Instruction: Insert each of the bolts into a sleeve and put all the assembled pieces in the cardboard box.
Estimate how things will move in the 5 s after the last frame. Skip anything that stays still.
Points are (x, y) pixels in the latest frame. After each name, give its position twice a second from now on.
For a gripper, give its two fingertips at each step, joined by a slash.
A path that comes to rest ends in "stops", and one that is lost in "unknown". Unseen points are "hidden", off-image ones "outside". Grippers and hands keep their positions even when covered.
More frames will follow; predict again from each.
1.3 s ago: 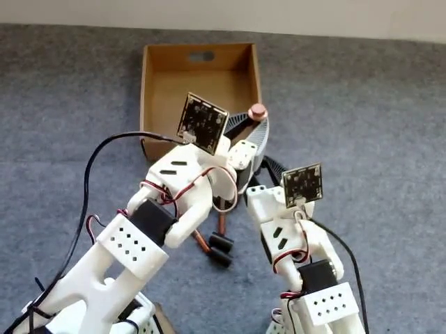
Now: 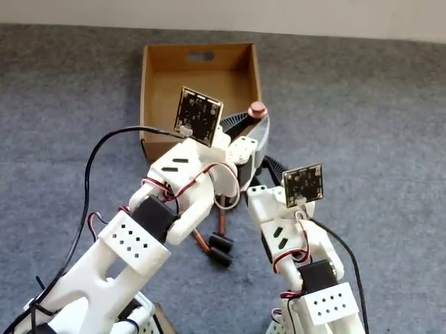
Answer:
copper bolt: (256, 126) (259, 130) (263, 134) (267, 138) (266, 141) (266, 141) (265, 149) (264, 157) (262, 163) (261, 165) (266, 158)
black sleeve: (256, 163) (260, 161) (264, 160) (268, 159) (265, 161) (265, 161) (264, 161) (263, 162) (262, 163) (261, 164) (266, 156)
left gripper: (250, 114)/(266, 116) (254, 118)/(270, 121) (259, 122)/(274, 125) (263, 127)/(278, 129) (263, 130)/(277, 133) (263, 131)/(277, 134) (259, 135)/(275, 139) (254, 139)/(273, 145) (236, 139)/(256, 146) (157, 129)/(176, 133) (141, 166)/(155, 168)
right gripper: (248, 162)/(265, 159) (253, 160)/(269, 157) (257, 158)/(274, 155) (261, 156)/(279, 154) (257, 159)/(275, 157) (257, 159)/(275, 157) (256, 159)/(274, 157) (255, 160)/(273, 158) (253, 161)/(271, 159) (252, 163)/(270, 161) (257, 154)/(275, 153)

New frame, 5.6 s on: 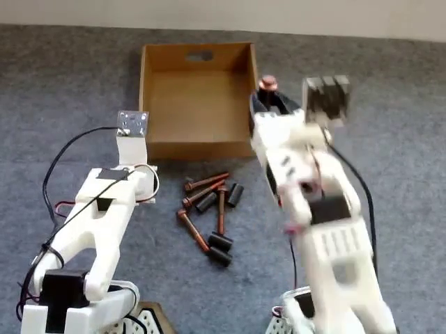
copper bolt: (266, 98) (249, 101) (233, 104) (231, 110) (233, 116) (234, 121) (236, 127) (243, 130) (245, 130) (245, 130) hidden
black sleeve: (267, 95) (250, 98) (233, 100) hidden hidden hidden hidden hidden (246, 127) (246, 127) hidden
right gripper: (256, 95)/(275, 93) (240, 98)/(258, 96) (225, 101)/(241, 99) (223, 106)/(239, 104) (225, 112)/(240, 110) (225, 118)/(243, 115) (224, 123)/(245, 120) (220, 108)/(243, 105) (231, 103)/(253, 101) (250, 100)/(272, 98) (236, 168)/(258, 163)

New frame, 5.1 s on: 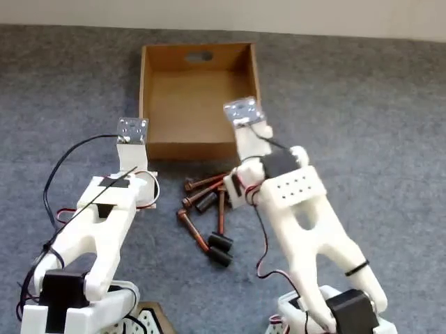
left gripper: (139, 185)/(152, 186) (139, 185)/(152, 186) (139, 185)/(152, 186) (139, 185)/(152, 186) (139, 185)/(152, 186) (139, 185)/(152, 186) (139, 185)/(152, 186) (139, 185)/(152, 186) (155, 195)/(169, 197) (169, 202)/(186, 202) (178, 209)/(196, 208)
right gripper: (232, 184)/(253, 179) (227, 190)/(247, 187) (234, 197)/(253, 194) (249, 205)/(266, 201) (264, 212)/(280, 207) (270, 215)/(284, 208) (271, 210)/(284, 203) (276, 195)/(292, 191) stops

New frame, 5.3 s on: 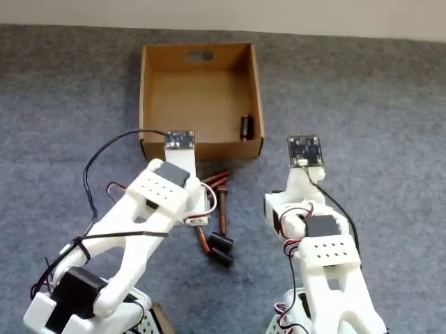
copper bolt: (199, 229) (194, 230) (176, 225) (158, 216) (154, 217) (151, 215) (152, 215) (151, 210) (145, 200) (166, 165) (193, 123)
left gripper: (183, 213)/(202, 212) (183, 220)/(198, 219) (173, 213)/(181, 214) (156, 202)/(165, 204) (154, 202)/(163, 205) (151, 201)/(160, 204) (154, 198)/(163, 201) (153, 191)/(162, 195) (147, 182)/(156, 185) (164, 148)/(177, 150) (187, 108)/(204, 109)
right gripper: (274, 195)/(290, 193) (274, 196)/(290, 194) (274, 198)/(290, 196) (274, 198)/(290, 196) (274, 198)/(290, 196) (274, 198)/(290, 196) (274, 198)/(290, 196) (275, 195)/(291, 193) (276, 190)/(292, 188) (262, 172)/(280, 170) (245, 151)/(264, 148)

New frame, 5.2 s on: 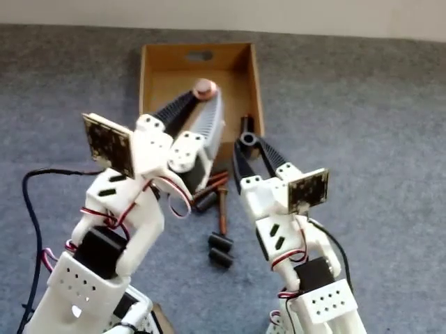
black sleeve: (247, 144) (249, 148) hidden (249, 148) hidden hidden hidden (238, 159) stops
copper bolt: (204, 106) (240, 122) (244, 123) (243, 121) (249, 122) (246, 132) (240, 145) (236, 155) (237, 158) (237, 161) (238, 162)
left gripper: (196, 93)/(215, 93) (233, 110)/(252, 112) (238, 110)/(255, 113) (236, 108)/(253, 112) (243, 110)/(259, 113) (239, 120)/(255, 124) (233, 134)/(249, 137) (226, 145)/(243, 148) (222, 148)/(240, 153) (217, 152)/(237, 158) (191, 150)/(214, 153)
right gripper: (238, 143)/(258, 140) (240, 146)/(259, 143) (239, 147)/(259, 144) (239, 147)/(258, 144) (239, 147)/(258, 145) (236, 151)/(255, 148) (232, 155)/(251, 151) (229, 158)/(248, 154) stops

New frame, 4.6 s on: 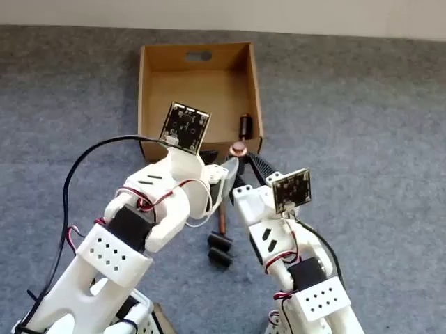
black sleeve: (238, 161) (239, 161) (239, 161) (240, 159) (251, 115) (232, 90) hidden hidden hidden hidden hidden
copper bolt: (238, 162) (238, 162) (238, 162) (239, 160) (250, 117) (232, 94) (227, 94) (227, 115) (229, 124) stops
left gripper: (216, 152)/(236, 159) (185, 149)/(208, 151) (144, 150)/(168, 152) (133, 176)/(153, 176) (136, 193)/(154, 192) (140, 197)/(158, 198) stops
right gripper: (229, 158)/(248, 154) (229, 157)/(249, 153) (229, 157)/(249, 153) (229, 156)/(249, 151) (239, 111)/(262, 107) (223, 89)/(241, 85) (219, 90)/(236, 88) (220, 108)/(236, 106) (221, 118)/(237, 117) (221, 122)/(238, 121) (220, 125)/(238, 122)

